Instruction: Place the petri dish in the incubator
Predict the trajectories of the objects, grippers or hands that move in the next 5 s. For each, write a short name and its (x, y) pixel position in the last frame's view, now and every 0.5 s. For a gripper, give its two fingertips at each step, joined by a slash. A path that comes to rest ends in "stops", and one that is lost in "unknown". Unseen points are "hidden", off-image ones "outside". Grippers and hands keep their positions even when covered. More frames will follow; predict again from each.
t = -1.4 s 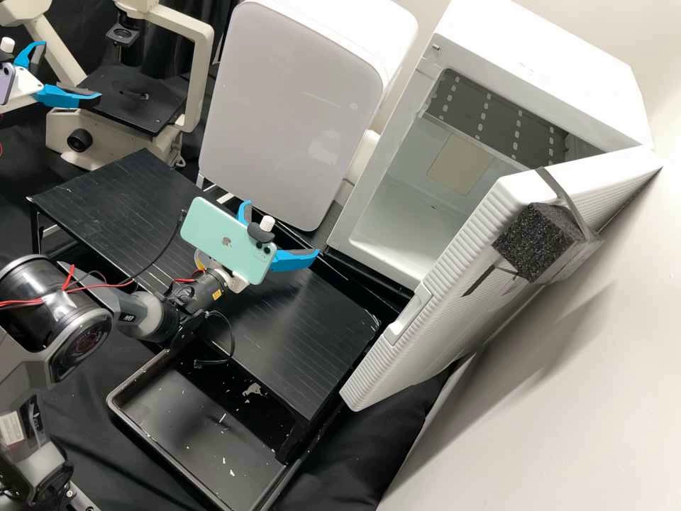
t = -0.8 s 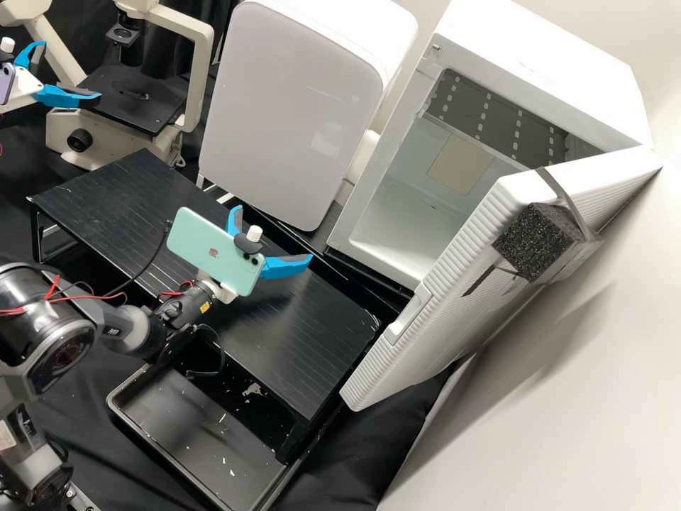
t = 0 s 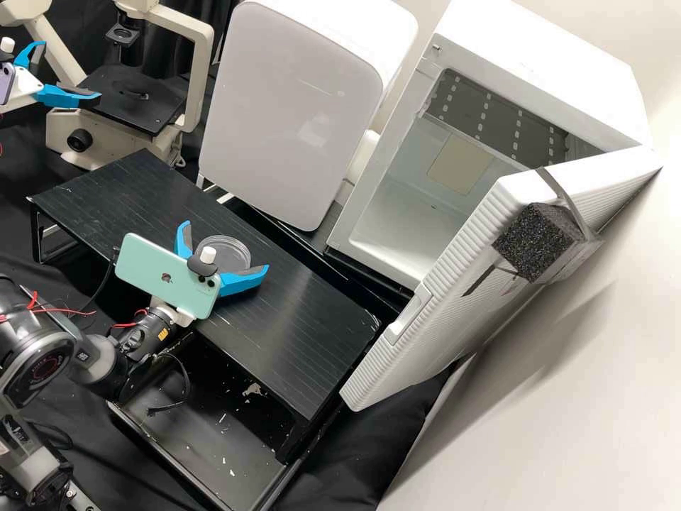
clear petri dish: (223, 260) (224, 259) (225, 259) (226, 259) (239, 260) (308, 264) (379, 266) (395, 257) (412, 248) stops
right gripper: (188, 221)/(268, 266) (193, 224)/(267, 266) (197, 228)/(265, 265) (202, 230)/(264, 265) (217, 231)/(277, 268) (292, 231)/(345, 280) (366, 232)/(414, 286) (384, 225)/(429, 276) (401, 218)/(444, 266) (407, 217)/(445, 269) (404, 221)/(440, 278)

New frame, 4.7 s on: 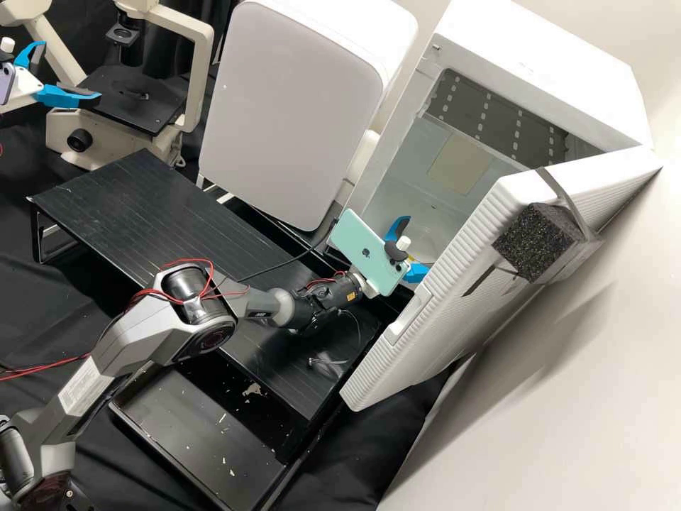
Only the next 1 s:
right gripper: (410, 216)/(446, 270) (400, 225)/(436, 282) (392, 232)/(429, 292)

